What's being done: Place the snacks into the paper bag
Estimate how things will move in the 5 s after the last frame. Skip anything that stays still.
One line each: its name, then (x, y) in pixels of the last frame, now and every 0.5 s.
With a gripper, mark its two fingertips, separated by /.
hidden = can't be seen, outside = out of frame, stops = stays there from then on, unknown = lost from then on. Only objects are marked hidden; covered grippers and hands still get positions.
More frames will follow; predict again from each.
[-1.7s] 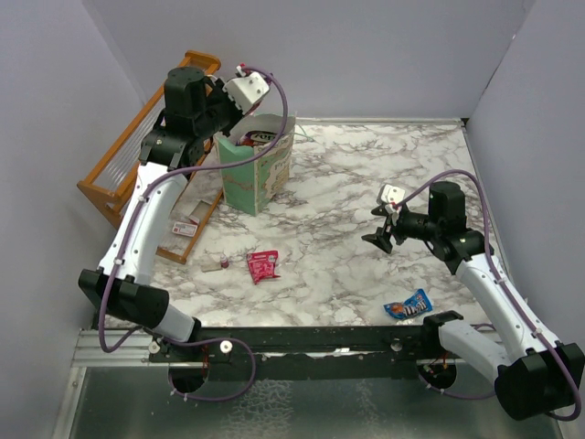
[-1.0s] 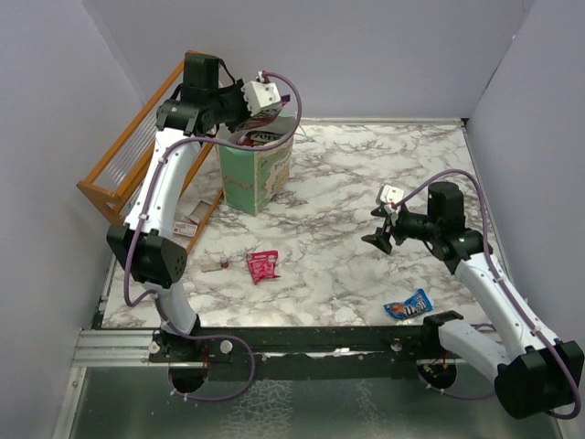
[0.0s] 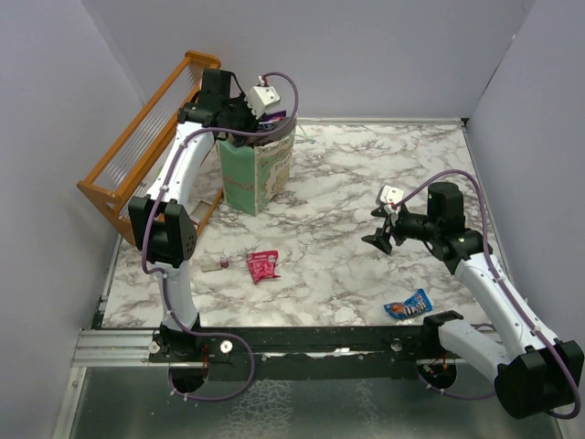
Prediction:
purple snack packet: (266, 125) (260, 126) (255, 127) (254, 128) (252, 130) (251, 132) stops
robot's left gripper: (254, 127)/(256, 129) (242, 125)/(245, 129) (235, 121)/(244, 132) (243, 121)/(250, 128) (244, 125)/(245, 126) (239, 134)/(245, 139) (226, 109)/(247, 129) (213, 129)/(241, 153) (218, 159)/(245, 180) stops
robot's right gripper: (362, 237)/(371, 213) (362, 237)/(371, 213) (362, 238)/(371, 213) (362, 238)/(371, 213) (362, 238)/(371, 214) (361, 239)/(370, 214) (364, 238)/(374, 213) (385, 266)/(388, 239) (398, 297)/(396, 274) (415, 292)/(412, 272) (425, 296)/(423, 276)

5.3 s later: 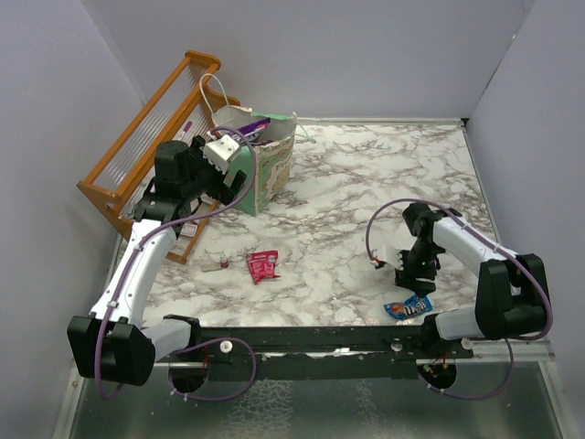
blue candy packet: (409, 305) (410, 299) (410, 294) (410, 288) (409, 286) (408, 288) (390, 253) (374, 223) (367, 211) stops
robot's left gripper: (217, 160)/(244, 183) (217, 160)/(244, 183) (216, 159)/(243, 182) (216, 160)/(243, 183) (216, 161)/(243, 184) (219, 162)/(246, 185) (236, 167)/(260, 191) (298, 179)/(313, 206) (354, 200)/(368, 224) (364, 216)/(375, 231) (366, 215)/(375, 228)
robot's right gripper: (421, 296)/(419, 278) (418, 295)/(416, 284) (406, 273)/(407, 266) (402, 267)/(408, 249) (401, 278)/(407, 264) (403, 277)/(405, 273) (394, 247)/(395, 245) (377, 197)/(379, 196) stops

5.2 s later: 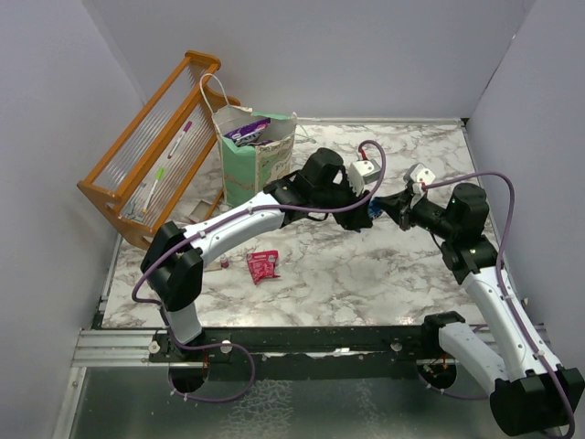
blue candy packet: (366, 212) (363, 212) (354, 196) hidden hidden hidden hidden hidden hidden hidden hidden
robot's left gripper: (367, 217)/(373, 225) (363, 218)/(366, 223) (333, 182)/(336, 188) (270, 139)/(275, 144) (245, 116)/(250, 121) (247, 114)/(252, 118) (245, 125)/(250, 129) (242, 135)/(247, 140) (236, 131)/(248, 141) (235, 125)/(250, 137) (239, 124)/(253, 135)
robot's right gripper: (376, 201)/(377, 199) (372, 205)/(381, 193) (374, 209)/(387, 193) (373, 211)/(384, 194) (373, 213)/(385, 195) stops

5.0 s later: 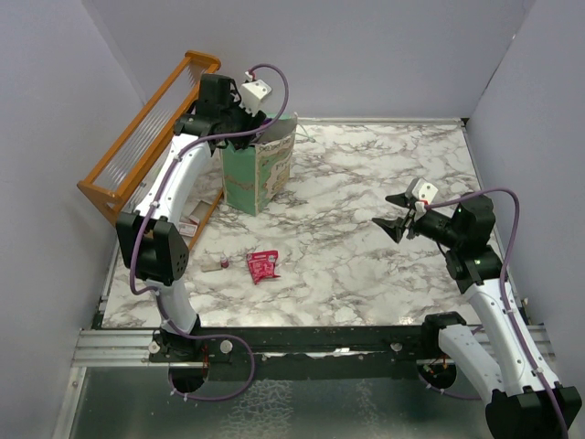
red snack packet: (263, 265) (263, 265) (263, 265) (263, 265) (263, 265) hidden (267, 263) (268, 262) (269, 255) (272, 222) (258, 185)
robot's left gripper: (240, 125)/(253, 136) (222, 113)/(247, 130) (217, 144)/(248, 165) (233, 210)/(251, 238) (251, 248)/(256, 274) (264, 265)/(264, 284) (264, 271)/(263, 280) (263, 273)/(263, 274) (261, 269)/(261, 269) (264, 242)/(264, 243) (252, 207)/(252, 207)
robot's right gripper: (373, 217)/(386, 197) (372, 219)/(386, 196) (373, 215)/(397, 187) (374, 211)/(400, 185) (374, 212)/(399, 186) (373, 214)/(398, 187) stops

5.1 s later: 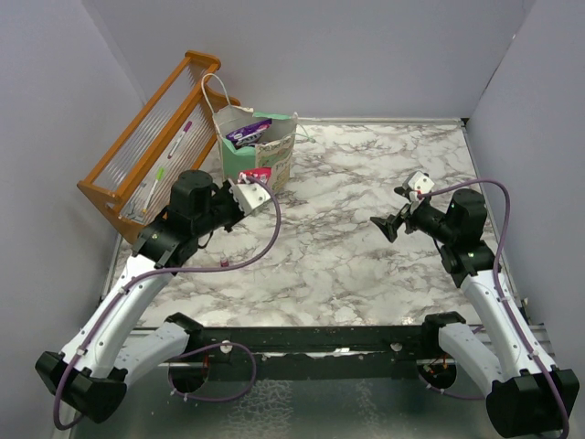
red snack packet: (256, 179) (239, 128) (237, 104) (244, 121) (246, 127) (248, 132) hidden hidden (238, 142) stops
robot's left gripper: (249, 200)/(250, 200) (239, 150)/(239, 150) (237, 124)/(237, 124) (242, 133)/(242, 133) (246, 139)/(247, 140) (240, 139)/(246, 141) (235, 131)/(246, 135) (237, 133)/(246, 136) (240, 135)/(244, 136) (216, 114)/(232, 122) (197, 138)/(231, 152)

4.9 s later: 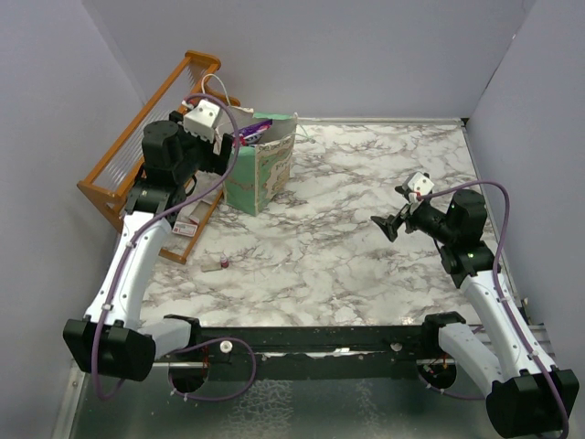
robot's left gripper: (199, 133)/(231, 147) (193, 157)/(228, 170) (187, 177)/(223, 188) (182, 180)/(218, 190) (176, 174)/(213, 183) (173, 174)/(211, 183) (174, 175)/(211, 185) stops
robot's right gripper: (372, 216)/(396, 187) (375, 211)/(401, 185) (377, 209)/(404, 185) (385, 192)/(417, 174) (392, 185)/(428, 167) (394, 190)/(429, 170) (398, 192)/(434, 171) stops

